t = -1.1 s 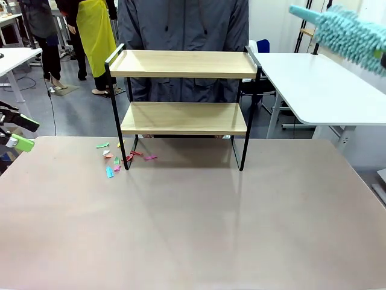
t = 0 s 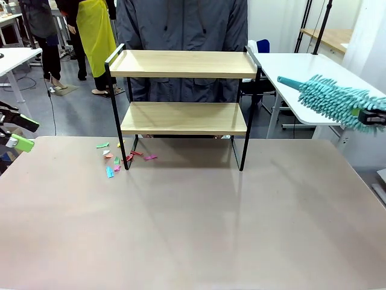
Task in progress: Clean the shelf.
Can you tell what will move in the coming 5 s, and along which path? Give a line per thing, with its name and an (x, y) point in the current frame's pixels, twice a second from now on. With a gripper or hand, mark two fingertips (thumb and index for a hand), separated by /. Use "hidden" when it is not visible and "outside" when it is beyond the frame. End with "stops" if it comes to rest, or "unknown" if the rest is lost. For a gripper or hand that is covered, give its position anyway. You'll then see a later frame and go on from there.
teal microfiber duster: (338, 101) (338, 101) (338, 101) (338, 101) (337, 101) (336, 101) (336, 101) (338, 99) (341, 100) (332, 107) (312, 119)
human hand: outside outside outside (307, 91)/(296, 105) (309, 79)/(296, 92) (307, 80)/(295, 92) (306, 79)/(294, 92) (308, 79)/(296, 91) (311, 80)/(299, 93) (303, 90)/(293, 101) (284, 109)/(277, 115)
robot's right gripper: (359, 111)/(354, 112) (359, 111)/(354, 112) (359, 111)/(354, 112) (359, 111)/(354, 112) (361, 111)/(353, 111) (365, 111)/(349, 111) outside outside stops

